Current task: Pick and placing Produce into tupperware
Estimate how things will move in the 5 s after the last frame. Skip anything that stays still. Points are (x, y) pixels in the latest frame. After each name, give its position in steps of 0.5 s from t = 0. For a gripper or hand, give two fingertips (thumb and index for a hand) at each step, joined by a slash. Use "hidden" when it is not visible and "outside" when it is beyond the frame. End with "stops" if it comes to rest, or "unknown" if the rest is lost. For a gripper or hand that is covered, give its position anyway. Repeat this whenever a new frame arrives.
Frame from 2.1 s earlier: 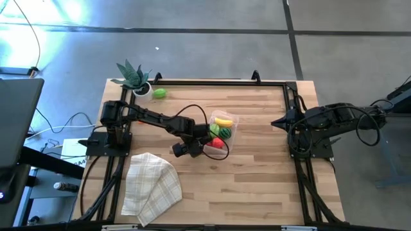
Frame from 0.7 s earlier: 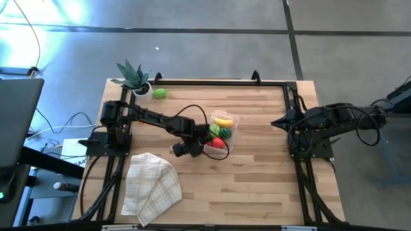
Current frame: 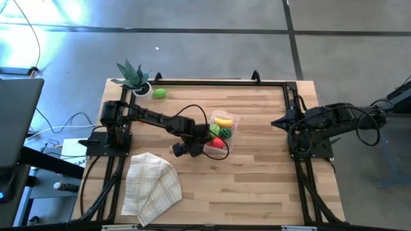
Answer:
robot's left gripper: (202, 149)/(194, 153) (201, 149)/(194, 153) (201, 149)/(193, 152) (201, 132)/(194, 137) (218, 123)/(211, 128) (224, 132)/(216, 135) stops

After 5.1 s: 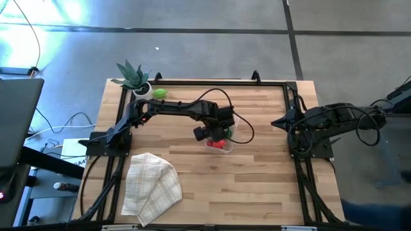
robot's left gripper: (223, 131)/(214, 135) (223, 128)/(215, 132) (216, 115)/(209, 121) (203, 119)/(199, 126) (197, 129)/(194, 134) (173, 111)/(174, 118) (150, 113)/(154, 116) (145, 111)/(150, 114) (139, 112)/(145, 115) (139, 117)/(144, 121) (142, 116)/(146, 120)

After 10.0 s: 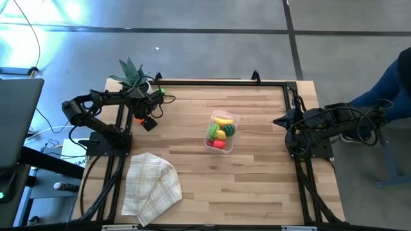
toy orange: (141, 119) (141, 118) (151, 113) (183, 103) (208, 108) (223, 118) (222, 123) stops
robot's left gripper: (138, 116)/(144, 123) (139, 118)/(144, 124) (150, 113)/(155, 120) (186, 96)/(188, 105) (216, 91)/(215, 102) (227, 114)/(223, 123) (223, 119)/(219, 127) (223, 118)/(219, 126) (223, 120)/(219, 128) (222, 117)/(217, 127) (221, 117)/(216, 126)

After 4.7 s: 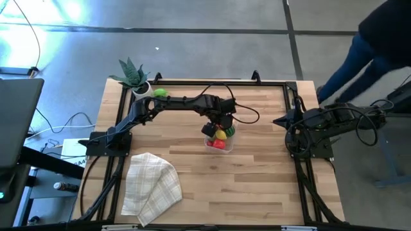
robot's left gripper: (222, 117)/(217, 127) (224, 114)/(219, 124) (222, 114)/(216, 123) (215, 117)/(210, 125) (213, 123)/(212, 126) (212, 125)/(212, 125) (210, 129)/(210, 129) (209, 131)/(209, 131) (208, 134)/(208, 134) (209, 138)/(209, 138) (208, 126)/(208, 126)

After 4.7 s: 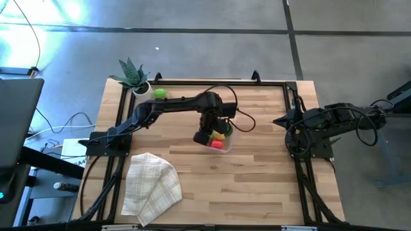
human hand: outside outside outside outside (135, 223)/(148, 218) (132, 225)/(146, 222) (130, 227)/(145, 226) (128, 228)/(144, 228) (129, 228)/(143, 225) stops
robot's left gripper: (207, 135)/(207, 135) (206, 119)/(206, 119) (194, 88)/(194, 88) (175, 76)/(175, 76) (167, 83)/(167, 83) (164, 85)/(164, 85) (163, 89)/(163, 89) (161, 93)/(161, 93) (161, 92)/(161, 92) (160, 90)/(161, 93) (155, 90)/(158, 95)
robot's right gripper: (273, 122)/(273, 122) (273, 122)/(273, 122) (273, 122)/(273, 122) (275, 111)/(275, 111) (273, 118)/(273, 118) stops

